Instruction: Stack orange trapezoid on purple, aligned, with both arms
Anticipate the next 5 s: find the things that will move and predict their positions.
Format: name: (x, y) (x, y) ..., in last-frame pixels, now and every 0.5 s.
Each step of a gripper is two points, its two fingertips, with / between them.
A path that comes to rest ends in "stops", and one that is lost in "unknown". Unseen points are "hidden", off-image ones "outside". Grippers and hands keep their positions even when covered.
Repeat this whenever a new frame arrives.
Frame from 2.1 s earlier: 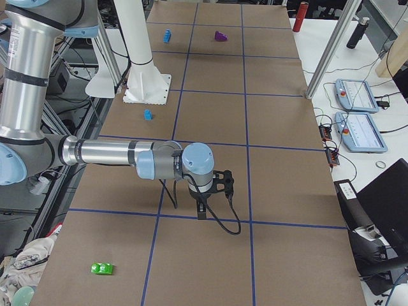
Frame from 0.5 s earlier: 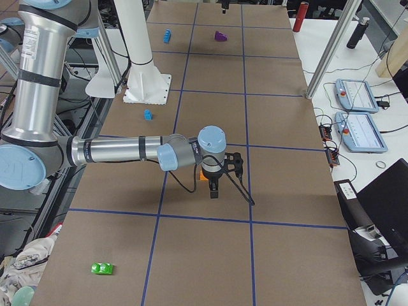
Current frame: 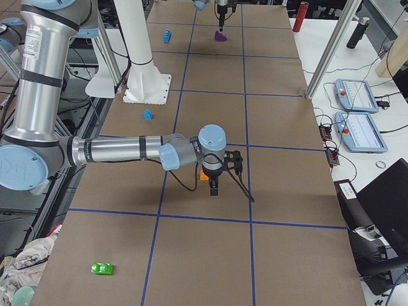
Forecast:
purple trapezoid block: (221, 36) (221, 36) (222, 36) (222, 36) (220, 48) (217, 61) (216, 72) (216, 84) (216, 92) stops
robot's left gripper: (223, 26)/(221, 32) (220, 31)/(218, 37) (220, 34)/(218, 38) (221, 34)/(220, 36) (220, 39)/(220, 41) (215, 60)/(214, 63) (215, 79)/(214, 82) (214, 89)/(214, 93) (214, 90)/(213, 94) (214, 89)/(213, 94) (217, 76)/(215, 85)

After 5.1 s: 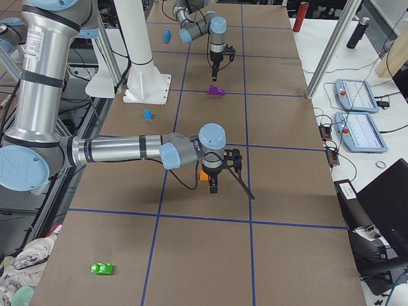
orange trapezoid block: (206, 175) (206, 175) (206, 175) (206, 175) (206, 175) (209, 166) (215, 144) (222, 122) (219, 106) (216, 90) (215, 85)
robot's left gripper: (217, 72)/(215, 80) (218, 40)/(213, 46) (220, 33)/(213, 39) (220, 33)/(213, 39) (220, 34)/(213, 39) (220, 34)/(213, 39) (219, 30)/(213, 36) (223, 15)/(219, 22) (222, 3)/(219, 9) stops
robot's right gripper: (211, 170)/(213, 189) (210, 161)/(212, 179) (208, 161)/(209, 178) (206, 167)/(207, 183) (205, 168)/(206, 181) (208, 167)/(208, 173) (216, 147)/(217, 152) (223, 119)/(223, 124) (218, 92)/(217, 96) (216, 82)/(215, 86) (215, 81)/(214, 85)

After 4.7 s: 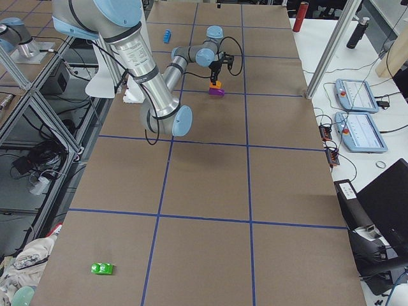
robot's right gripper: (215, 81)/(214, 85) (215, 81)/(214, 85) (215, 82)/(214, 86) (214, 82)/(213, 86) (214, 83)/(213, 86) (214, 84)/(213, 87) (213, 85)/(212, 89) (212, 84)/(211, 90) (216, 79)/(214, 89) (227, 76)/(225, 87) (241, 84)/(241, 96)

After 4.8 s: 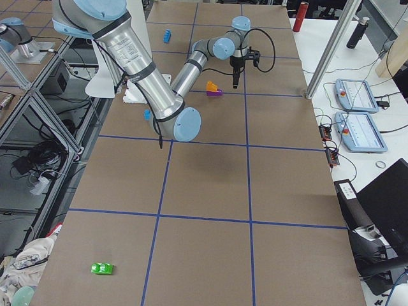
robot's left gripper: outside/(222, 4) outside outside outside stops
robot's right gripper: (236, 77)/(235, 89) (246, 105)/(249, 119) (236, 153)/(243, 171) (212, 187)/(216, 208) (208, 190)/(212, 212) (209, 188)/(212, 210) stops

